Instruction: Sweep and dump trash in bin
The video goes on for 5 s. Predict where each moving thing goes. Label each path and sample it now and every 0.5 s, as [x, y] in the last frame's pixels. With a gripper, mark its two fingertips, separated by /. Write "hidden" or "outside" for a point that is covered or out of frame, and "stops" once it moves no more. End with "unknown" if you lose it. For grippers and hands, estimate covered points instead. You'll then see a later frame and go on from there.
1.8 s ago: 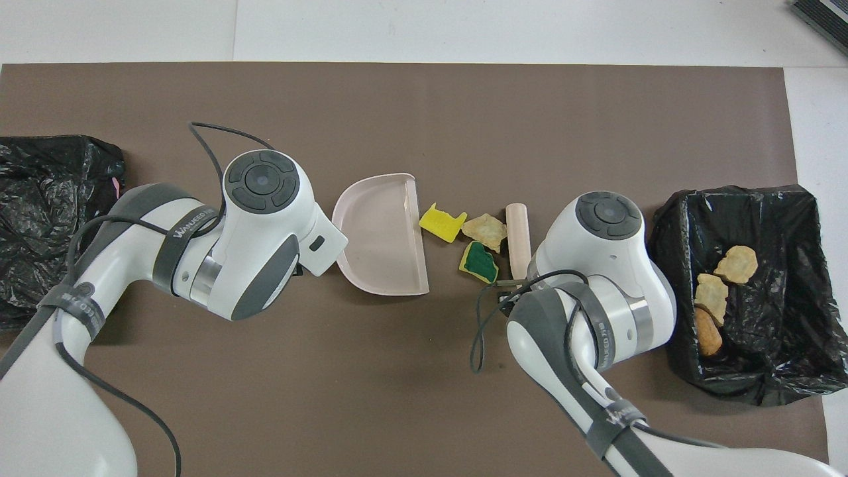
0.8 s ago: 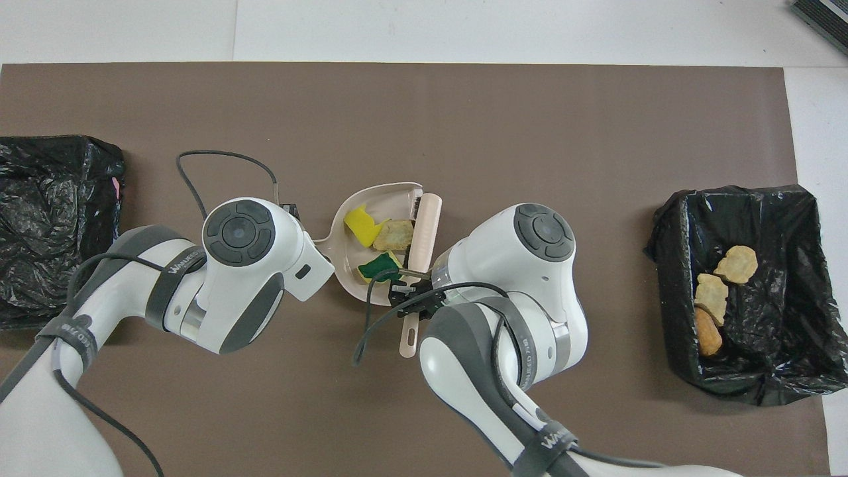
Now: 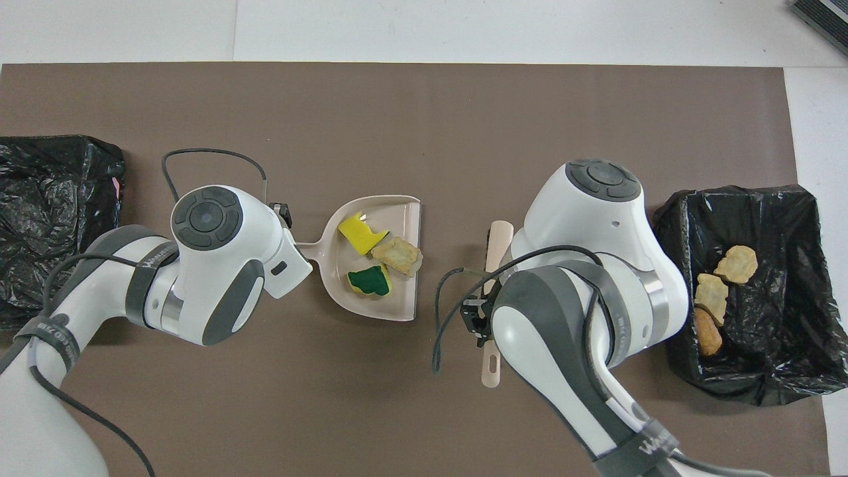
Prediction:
pale pink dustpan: [364, 256] [363, 261] [363, 261] [362, 263] [362, 266] [363, 267] [360, 259] [351, 247] [336, 235] [300, 215] [257, 195]
beige hand brush: [496, 299] [574, 356] [581, 398] [543, 382] [502, 340] [457, 302] [417, 288] [402, 283] [417, 286] [410, 330] [398, 380]
yellow sponge piece: [360, 233] [359, 237] [359, 237] [358, 239] [358, 243] [359, 244] [353, 241] [341, 235] [326, 221] [286, 203] [240, 184]
yellow sponge piece: hidden [542, 335] [542, 335] [534, 323] [497, 286] [443, 250] [394, 238] [375, 233] [361, 218] [324, 197] [279, 175]
green and yellow sponge piece: [368, 281] [366, 286] [366, 286] [365, 288] [364, 292] [367, 292] [363, 290] [353, 285] [338, 273] [304, 255] [264, 236]
tan bread piece: [396, 256] [395, 261] [395, 261] [394, 263] [394, 266] [395, 267] [384, 263] [369, 257] [356, 244] [320, 225] [278, 204]
robot's left gripper: [285, 257]/[286, 240] [282, 259]/[284, 243] [282, 259]/[284, 243] [281, 260]/[283, 244] [276, 263]/[278, 247] [284, 268]/[286, 252] [282, 261]/[284, 245] [273, 253]/[274, 237] [254, 244]/[255, 228] [223, 227]/[223, 210] [171, 219]/[169, 202]
robot's right gripper: [497, 346]/[482, 342] [572, 399]/[556, 393] [574, 444]/[561, 435] [530, 436]/[517, 427] [492, 378]/[480, 371] [455, 345]/[442, 342] [413, 335]/[400, 334] [406, 332]/[393, 331] [419, 328]/[406, 326] [426, 365]/[412, 363] [405, 431]/[390, 430]

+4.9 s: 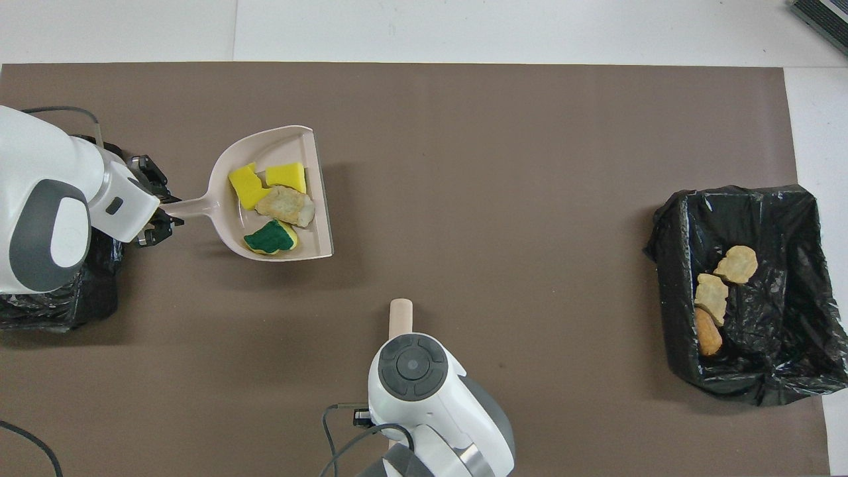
pale pink dustpan: [264, 196] [211, 186] [121, 188] [49, 197] [10, 214] [0, 223] hidden hidden hidden hidden [0, 195]
yellow sponge piece: [246, 186] [195, 176] [105, 179] [52, 180] hidden hidden hidden hidden hidden [12, 197] hidden
yellow sponge piece: [286, 176] [235, 165] [147, 166] [76, 176] [23, 195] [2, 201] [11, 184] [10, 182] [5, 183] [5, 183] hidden
green and yellow sponge piece: [270, 237] [221, 228] [134, 232] [60, 242] [13, 261] hidden hidden hidden [23, 227] stops
tan bread piece: [285, 205] [235, 195] [147, 197] [74, 209] [21, 229] [4, 233] [20, 208] [56, 187] stops
robot's left gripper: [176, 220]/[174, 203] [119, 216]/[116, 198] [22, 221]/[18, 203] outside outside outside outside outside outside outside outside
robot's right gripper: [406, 425]/[392, 425] [409, 435]/[393, 435] [422, 389]/[368, 382] [523, 291]/[466, 282] [681, 242]/[615, 245] [756, 240]/[683, 242] [761, 241]/[686, 240] [762, 244]/[686, 239] [762, 245]/[686, 240] [766, 243]/[690, 237] [766, 240]/[690, 234]

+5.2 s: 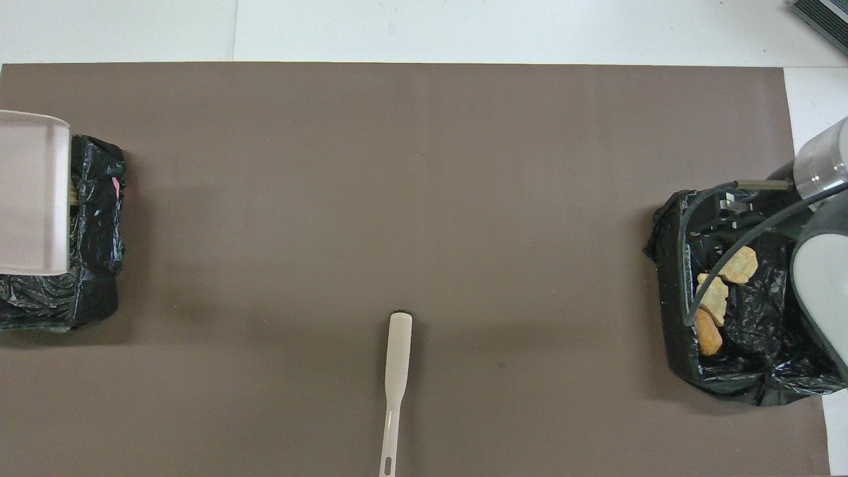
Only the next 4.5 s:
pale pink dustpan: [0, 192] [77, 179] [208, 174] [341, 180] [383, 186] [396, 188] stops
robot's left gripper: outside outside [140, 241]/[124, 227] [303, 253]/[287, 246] [384, 255]/[367, 252] [353, 233]/[300, 227] [222, 223]/[162, 214] [119, 249]/[46, 246] [104, 254]/[28, 250] [100, 254]/[23, 250]
robot's right gripper: [767, 239]/[692, 235] [783, 238]/[707, 234] [785, 238]/[710, 233] stops

